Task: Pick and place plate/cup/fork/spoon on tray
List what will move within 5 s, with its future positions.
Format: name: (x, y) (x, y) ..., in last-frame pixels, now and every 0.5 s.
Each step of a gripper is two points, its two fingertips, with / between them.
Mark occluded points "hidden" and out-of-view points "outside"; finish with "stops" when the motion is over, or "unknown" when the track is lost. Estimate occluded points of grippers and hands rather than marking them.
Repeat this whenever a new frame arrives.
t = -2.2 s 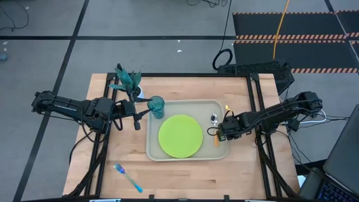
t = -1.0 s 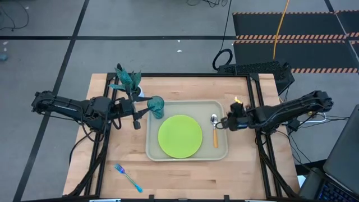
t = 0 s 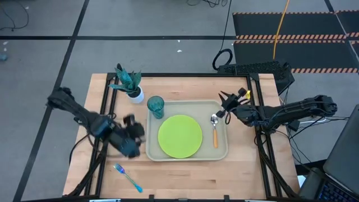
iridescent fork with blue handle: (128, 177) (128, 177) (128, 177) (128, 177) (131, 176) (139, 170) (157, 150) (174, 133) (191, 126) (200, 127) (206, 130)
robot's left gripper: (146, 134)/(147, 141) (132, 168)/(130, 175) (130, 180)/(127, 187) (126, 172)/(122, 178) (127, 174)/(126, 175) (132, 171)/(132, 171) (155, 148)/(155, 149) (171, 126)/(171, 127) (187, 119)/(187, 119) (198, 122)/(198, 122) (207, 125)/(207, 125)
robot's right gripper: (219, 93)/(221, 91) (220, 94)/(222, 92) (220, 97)/(221, 95) (220, 97)/(221, 95) (220, 97)/(221, 95) (220, 97)/(221, 95) (221, 96)/(222, 94) (222, 100)/(223, 98) (239, 87)/(241, 86) (247, 81)/(250, 80) (245, 82)/(247, 80)

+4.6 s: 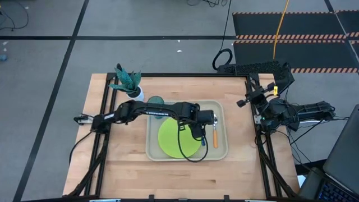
iridescent fork with blue handle: (201, 128) (208, 130) (211, 130) (211, 130) (211, 130) (209, 131) (207, 131) stops
robot's left gripper: (200, 123)/(199, 123) (209, 125)/(209, 125) (213, 123)/(213, 123) (222, 125)/(222, 125) (213, 124)/(213, 124) (209, 125)/(208, 125) (206, 126)/(206, 126) (208, 128)/(206, 129) (207, 131)/(206, 131) (208, 128)/(207, 128) (207, 127)/(206, 127)

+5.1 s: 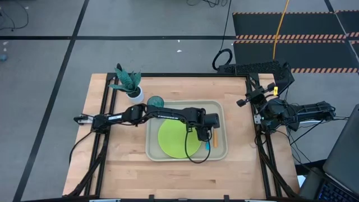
robot's left gripper: (207, 127)/(206, 127) (207, 127)/(206, 127) (208, 127)/(204, 127) (210, 125)/(205, 125) (209, 117)/(204, 118) (209, 115)/(204, 116) (209, 115)/(204, 116) (206, 110)/(201, 111) stops

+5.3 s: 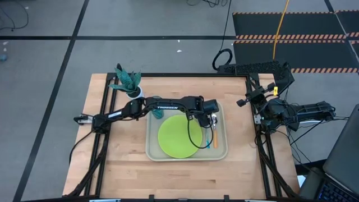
robot's left gripper: (208, 111)/(203, 113) (207, 106)/(202, 107) (210, 101)/(206, 104) (208, 92)/(208, 99) (200, 109)/(200, 113) (221, 125)/(221, 126) (227, 136)/(227, 137) (200, 123)/(200, 123) (152, 111)/(152, 111) (145, 114)/(145, 114) (145, 117)/(145, 117)
robot's right gripper: (246, 81)/(249, 80) (246, 81)/(249, 80) (247, 81)/(249, 80) (244, 82)/(246, 81) (233, 90)/(235, 88) (229, 96)/(230, 94) (229, 96)/(230, 94) (229, 96)/(231, 93) (226, 108)/(226, 106) (238, 115)/(238, 112) (227, 118)/(227, 116)

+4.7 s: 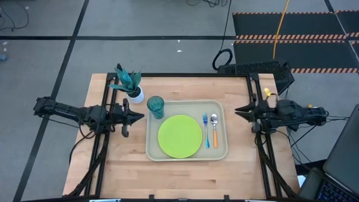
robot's right gripper: (236, 112)/(236, 109) (226, 121)/(226, 119) (226, 124)/(226, 122) (225, 125)/(225, 122) (225, 122)/(225, 122) stops

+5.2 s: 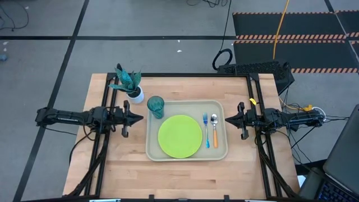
robot's right gripper: (225, 121)/(225, 121) (225, 121)/(225, 121) (225, 121)/(225, 121) (225, 121)/(225, 121) (225, 121)/(225, 121) (226, 119)/(226, 119) (222, 122)/(222, 122) (220, 129)/(220, 129) (221, 132)/(221, 132) (220, 112)/(220, 112) (217, 101)/(218, 98)

